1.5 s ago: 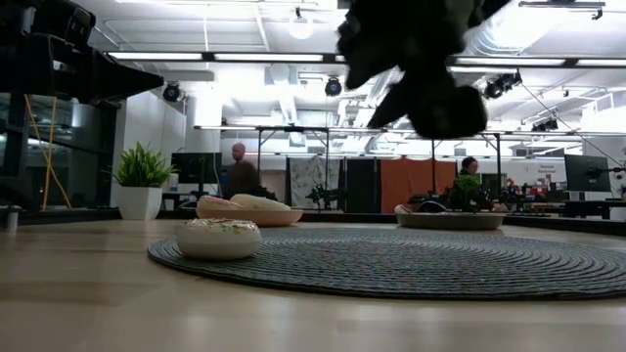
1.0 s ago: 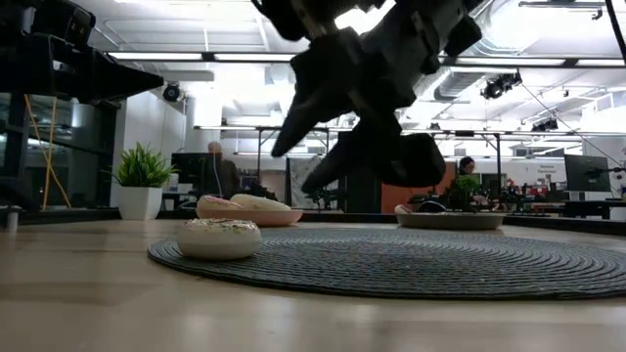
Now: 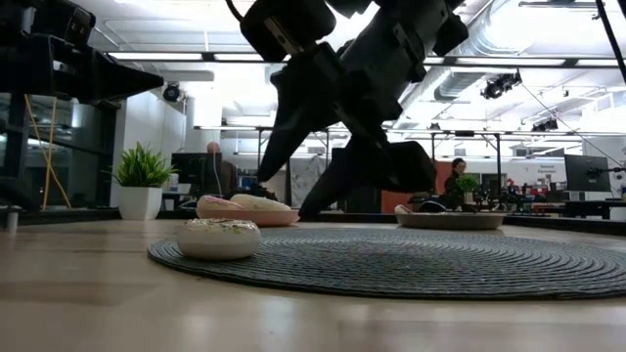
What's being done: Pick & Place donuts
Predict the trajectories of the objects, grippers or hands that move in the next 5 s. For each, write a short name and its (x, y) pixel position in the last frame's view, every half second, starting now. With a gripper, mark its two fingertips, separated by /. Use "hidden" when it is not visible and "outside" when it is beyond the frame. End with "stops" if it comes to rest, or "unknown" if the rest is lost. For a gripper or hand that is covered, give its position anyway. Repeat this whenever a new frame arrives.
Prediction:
white sprinkled donut: (218, 240) (218, 240) (218, 240) (211, 240) (201, 240) (194, 240) (197, 236) (195, 238) (191, 241) stops
round grey woven placemat: (397, 262) (397, 262) (397, 262) (394, 263) (389, 264) (385, 265) stops
robot's right gripper: (266, 181)/(302, 213) (258, 189)/(300, 225) (238, 202)/(283, 237) (234, 206)/(280, 241) (220, 219)/(268, 253) (209, 226)/(255, 258) (220, 235)/(248, 254) (211, 189)/(236, 211) (224, 198)/(250, 218) (219, 200)/(253, 226) (202, 201)/(247, 236)

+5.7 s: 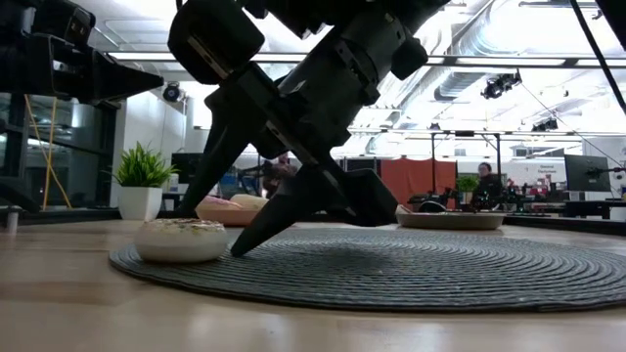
white sprinkled donut: (181, 241) (168, 210) (155, 180) (172, 159) (274, 148) (378, 156) (425, 174) (446, 190) (464, 206) (465, 213) (465, 216)
robot's right gripper: (188, 221)/(236, 257) (207, 236)/(235, 256) (172, 181)/(189, 196) (179, 155)/(192, 167) (280, 139)/(289, 145) (388, 142)/(395, 143) (442, 177)/(449, 179) (468, 180)/(476, 180) (468, 201)/(475, 201) (469, 207)/(477, 207) (463, 204)/(482, 204)

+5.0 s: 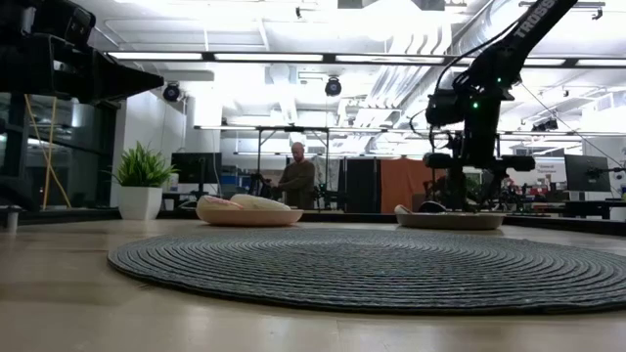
robot's right gripper: (463, 204)/(482, 204) (426, 143)/(441, 147) (356, 58)/(366, 73) (388, 73)/(389, 75) (470, 46)/(470, 46) (519, 85)/(519, 85) (495, 45)/(495, 45) (489, 48)/(489, 48) (484, 91)/(484, 91) (493, 127)/(493, 127) (493, 129)/(493, 129)

